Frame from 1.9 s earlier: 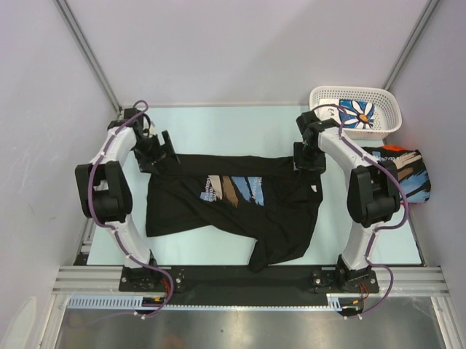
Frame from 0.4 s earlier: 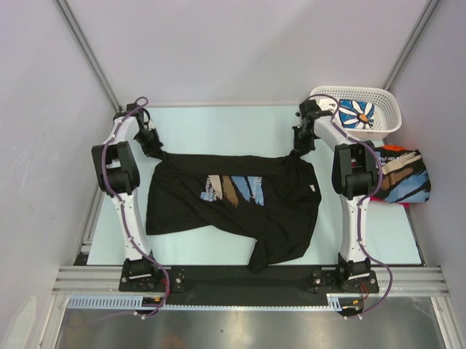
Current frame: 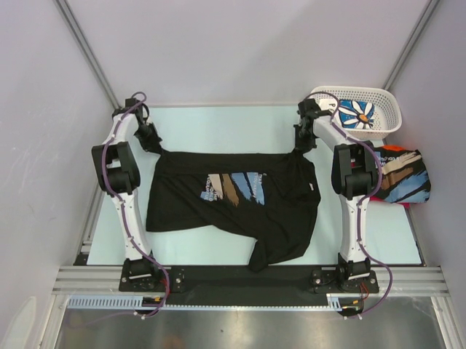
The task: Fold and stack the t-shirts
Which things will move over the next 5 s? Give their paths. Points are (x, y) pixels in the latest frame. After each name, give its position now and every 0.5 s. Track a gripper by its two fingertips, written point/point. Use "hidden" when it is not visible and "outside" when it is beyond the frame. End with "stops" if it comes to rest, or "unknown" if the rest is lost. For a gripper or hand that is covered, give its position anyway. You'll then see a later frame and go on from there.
black t-shirt with brushstroke print: (239, 199) (240, 181) (240, 180) (240, 180) (240, 180) (239, 179) (238, 179) (238, 177) (239, 172) (240, 164) (241, 160)
robot's left gripper: (163, 153)/(163, 153) (162, 139)/(162, 139) (156, 140)/(172, 128) (154, 172)/(173, 159) (156, 217)/(176, 204) (153, 221)/(174, 208) (153, 213)/(171, 203) (162, 208)/(162, 208) (154, 197)/(154, 197) (152, 174)/(152, 174) (159, 162)/(160, 162)
robot's right gripper: (300, 154)/(300, 154) (302, 129)/(302, 129) (298, 131)/(311, 132) (309, 146)/(327, 150) (289, 220)/(304, 222) (276, 240)/(290, 240) (262, 231)/(265, 230) (275, 221)/(275, 221) (293, 212)/(293, 212) (294, 180)/(294, 180) (296, 167)/(296, 167)

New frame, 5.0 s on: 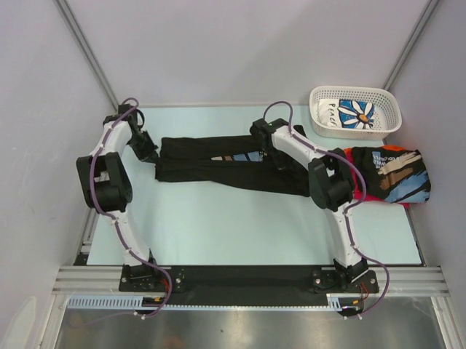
robot's left gripper: (159, 163)/(159, 163) (153, 162)/(172, 150) (157, 160)/(176, 148) (178, 156)/(198, 146) (174, 157)/(195, 150) (154, 167)/(176, 161) (154, 168)/(170, 164) (165, 175)/(165, 175) (162, 177)/(162, 177) (151, 181)/(151, 181) (137, 185)/(154, 180)
robot's right gripper: (296, 169)/(296, 169) (296, 152)/(296, 152) (283, 147)/(302, 138) (288, 148)/(304, 141) (286, 133)/(306, 131) (299, 165)/(317, 164) (299, 168)/(299, 168) (300, 165)/(300, 165) (304, 164)/(304, 164) (313, 165)/(313, 165) (313, 165)/(315, 165)

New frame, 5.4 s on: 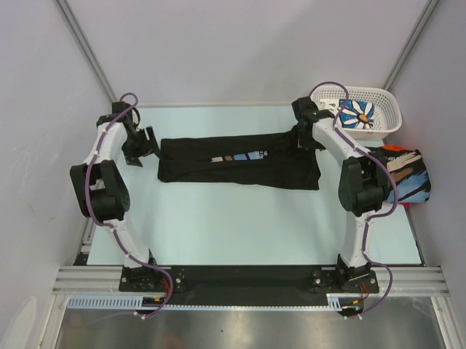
robot's left gripper: (143, 165)/(161, 158) (168, 172)/(180, 168) (162, 169)/(174, 166) (168, 169)/(169, 169) (167, 166)/(167, 166) (163, 150)/(163, 150) (155, 159)/(175, 151) (172, 147)/(172, 147) (179, 166)/(179, 166) (177, 169)/(177, 169) (176, 170)/(176, 170)
robot's right gripper: (309, 149)/(321, 149) (308, 147)/(320, 148) (308, 147)/(320, 148) (308, 148)/(320, 148) (308, 148)/(320, 148) (307, 148)/(319, 149) (303, 149)/(315, 149) (292, 152)/(303, 152) (276, 149)/(287, 148) (289, 140)/(289, 140) (307, 138)/(313, 136)

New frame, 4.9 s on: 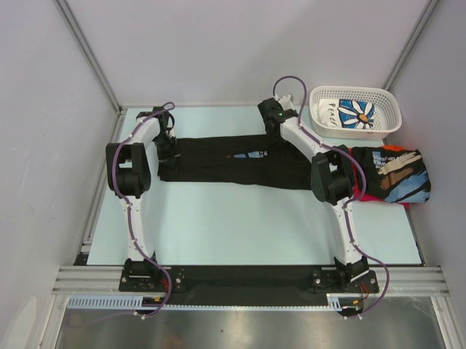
robot's left gripper: (176, 170)/(176, 170) (164, 166)/(185, 161) (175, 144)/(175, 144) (184, 137)/(202, 131) (181, 126)/(200, 121) (175, 141)/(192, 138) (151, 145)/(171, 140) (151, 153)/(170, 148) (157, 150)/(176, 143) (174, 145)/(174, 145) (161, 153)/(161, 153)
robot's right gripper: (304, 136)/(304, 136) (310, 137)/(323, 134) (297, 135)/(297, 135) (297, 160)/(297, 160) (315, 173)/(322, 176) (313, 186)/(321, 190) (305, 188)/(313, 192) (302, 181)/(309, 184) (302, 182)/(308, 185) (306, 179)/(306, 179) (306, 171)/(306, 171)

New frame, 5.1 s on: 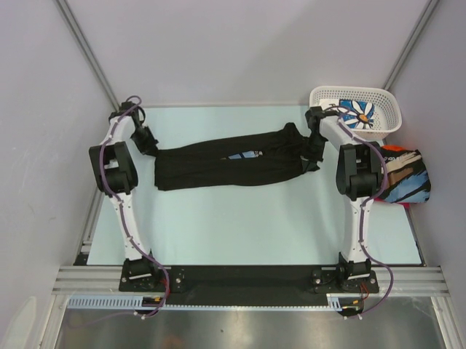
black t-shirt with brushstroke print: (236, 161) (234, 165) (233, 169) (236, 169) (235, 169) (235, 169) (235, 169) (235, 169) (235, 169) (238, 172) (245, 180)
robot's left gripper: (159, 157)/(159, 157) (157, 177)/(157, 177) (163, 197)/(163, 197) (181, 209)/(182, 208) (169, 183)/(190, 172) (178, 183)/(197, 174) (174, 187)/(194, 179) (168, 202)/(189, 195) (168, 204)/(189, 197) (167, 201)/(188, 195) (165, 190)/(187, 183)
robot's right gripper: (306, 171)/(306, 171) (305, 155)/(305, 155) (300, 145)/(300, 145) (283, 127)/(286, 127) (290, 133)/(299, 135) (274, 200)/(282, 206) (228, 218)/(235, 222) (211, 232)/(219, 236) (197, 227)/(203, 230) (218, 234)/(218, 234) (240, 245)/(240, 245)

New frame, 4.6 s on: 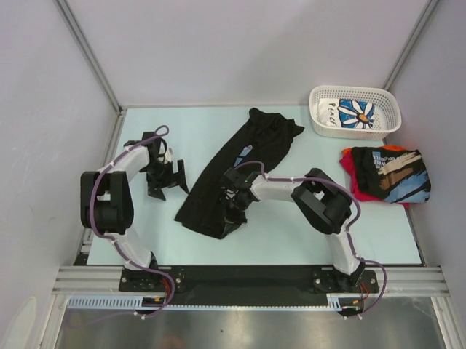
black t-shirt with brushstroke print: (239, 172) (246, 180) (250, 185) (252, 185) (253, 185) (253, 185) (253, 185) (251, 184) (252, 181) stops
robot's left gripper: (166, 199)/(188, 192) (165, 190)/(187, 183) (169, 181)/(190, 174) (207, 151)/(224, 143) (223, 126)/(238, 117) (219, 135)/(233, 125) (223, 134)/(236, 124) (235, 137)/(237, 134) (235, 135)/(235, 135) (208, 129)/(223, 119) (213, 178)/(232, 172)
robot's right gripper: (224, 236)/(224, 236) (242, 247)/(242, 247) (264, 257)/(264, 257) (268, 251)/(275, 251) (295, 175)/(319, 177) (287, 155)/(306, 155) (285, 138)/(303, 140) (280, 132)/(292, 134) (273, 126)/(278, 128) (272, 128)/(284, 131) (288, 181)/(302, 184)

